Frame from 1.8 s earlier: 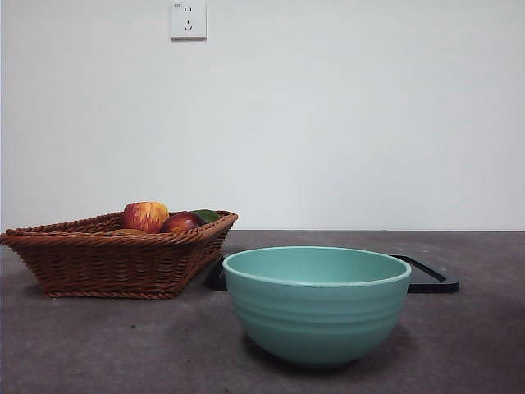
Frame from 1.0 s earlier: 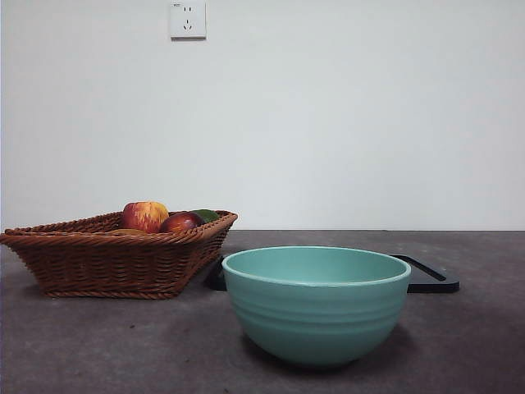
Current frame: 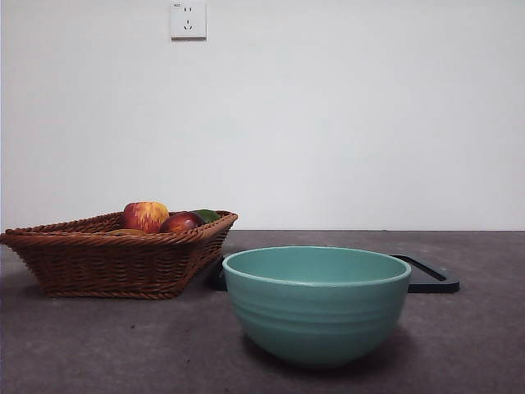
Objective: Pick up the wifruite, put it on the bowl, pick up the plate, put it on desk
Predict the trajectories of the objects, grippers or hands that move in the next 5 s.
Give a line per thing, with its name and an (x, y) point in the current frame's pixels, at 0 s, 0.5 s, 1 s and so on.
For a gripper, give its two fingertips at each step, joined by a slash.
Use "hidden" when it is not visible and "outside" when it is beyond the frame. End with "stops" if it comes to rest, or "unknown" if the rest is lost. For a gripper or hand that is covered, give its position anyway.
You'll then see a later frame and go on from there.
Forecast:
brown kiwifruit: (125, 251) (125, 251) (125, 251) (125, 251) (125, 251) (125, 251) (125, 251) (126, 238) (137, 198) (223, 105) (287, 210)
left gripper: outside outside outside outside (55, 94)/(125, 57) (79, 175)/(149, 159) (95, 246)/(163, 243) (103, 229)/(158, 231) (117, 184)/(163, 189) (195, 92)/(251, 87) (262, 195)/(319, 199)

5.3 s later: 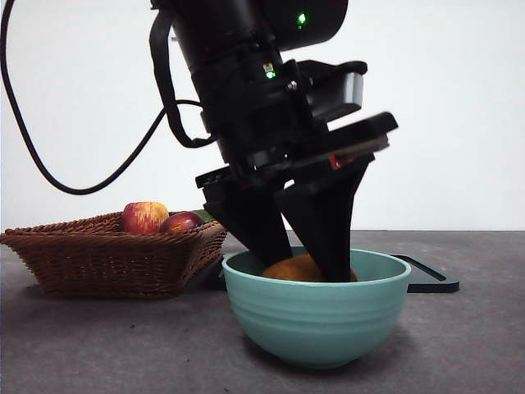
brown kiwifruit: (308, 287) (318, 302) (318, 302) (318, 302) (318, 302) (318, 302) (318, 302) (319, 302) (320, 302) hidden (321, 229)
teal bowl: (317, 305) (317, 305) (317, 305) (317, 305) (317, 305) (317, 305) (317, 305) (318, 305) (316, 271) (308, 189) (317, 229)
left gripper: (286, 269)/(341, 284) (288, 209)/(348, 206) (206, 114)/(258, 98) (76, 32)/(118, 15) (37, 43)/(70, 0) stops
right gripper: outside outside outside outside outside outside (388, 199)/(443, 229) (364, 266)/(391, 269) (364, 245)/(376, 246) (354, 172)/(363, 174) (353, 214)/(362, 215)

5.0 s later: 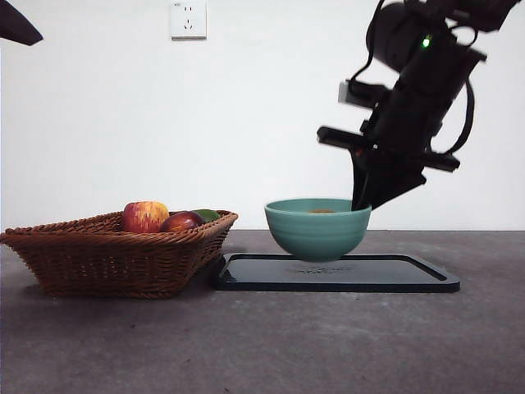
brown kiwifruit: (321, 228) (320, 248) hidden hidden hidden hidden hidden hidden hidden hidden hidden
teal bowl: (317, 228) (316, 248) stops
left gripper: (37, 43)/(70, 0) (37, 43)/(70, 0) (37, 43)/(70, 0) (37, 43)/(70, 0) (37, 43)/(70, 0) (77, 39)/(107, 0) (185, 65)/(212, 36) (281, 151)/(314, 135) (303, 204)/(336, 201) (306, 233)/(337, 234) (309, 228)/(340, 230)
right gripper: (354, 213)/(362, 214) (352, 206)/(367, 210) (383, 100)/(411, 112) (461, 4)/(486, 28) (507, 3)/(523, 34) (507, 3)/(523, 34) (508, 4)/(523, 36) (513, 7)/(523, 39) (517, 10)/(523, 42) stops

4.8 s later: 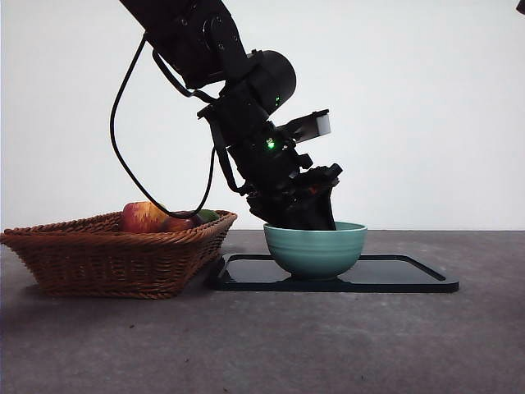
brown kiwifruit: hidden (313, 186) (249, 40) (159, 88) (112, 167) (121, 235) (121, 246) stops
left gripper: (308, 245)/(339, 244) (298, 173)/(330, 175) (229, 29)/(267, 22) (135, 72)/(181, 71) (89, 151)/(137, 153) (97, 221)/(142, 222) (93, 223)/(145, 220) (92, 150)/(143, 127) (79, 72)/(121, 19) (66, 60)/(100, 2) (66, 60)/(100, 2)
right gripper: (520, 11)/(523, 43) (520, 11)/(523, 43) (520, 11)/(523, 43) (520, 11)/(523, 43) (520, 11)/(523, 43) (520, 11)/(523, 43) (520, 11)/(523, 43) (520, 11)/(523, 43) (520, 11)/(523, 43) (507, 11)/(519, 45) (439, 34)/(479, 70)

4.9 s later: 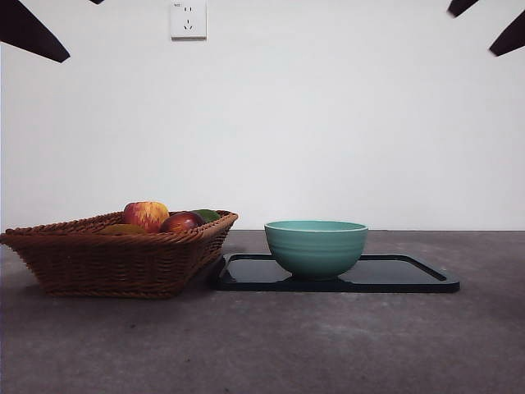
teal bowl: (316, 249) (316, 249) (316, 249) (316, 249) (319, 196) (341, 86) (331, 170) (314, 298) (316, 302) stops
right gripper: (451, 14)/(492, 53) (391, 111)/(430, 134) (339, 206)/(377, 215) (347, 229)/(363, 232) (356, 183)/(364, 185) (385, 70)/(398, 74) (377, 141)/(393, 146) (361, 264)/(376, 264) (356, 251)/(394, 252) (370, 134)/(428, 158) (386, 45)/(447, 98)

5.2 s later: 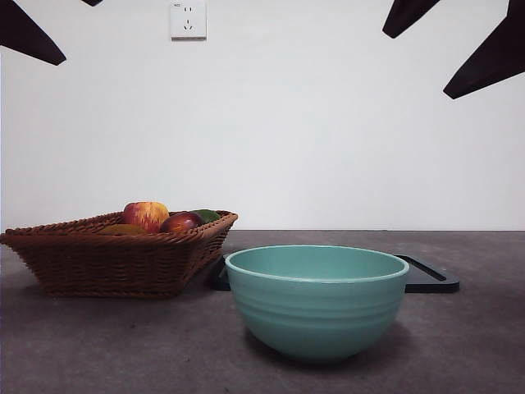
left gripper: (62, 62)/(97, 4) (75, 40)/(83, 30) (76, 38)/(82, 31) outside outside outside outside outside outside outside outside
right gripper: (388, 35)/(449, 96) (416, 63)/(427, 74) (418, 65)/(425, 72) (418, 65)/(425, 72) (418, 65)/(425, 72) (418, 65)/(425, 72) (418, 65)/(425, 72) (418, 65)/(425, 72) (418, 66)/(426, 73) outside outside

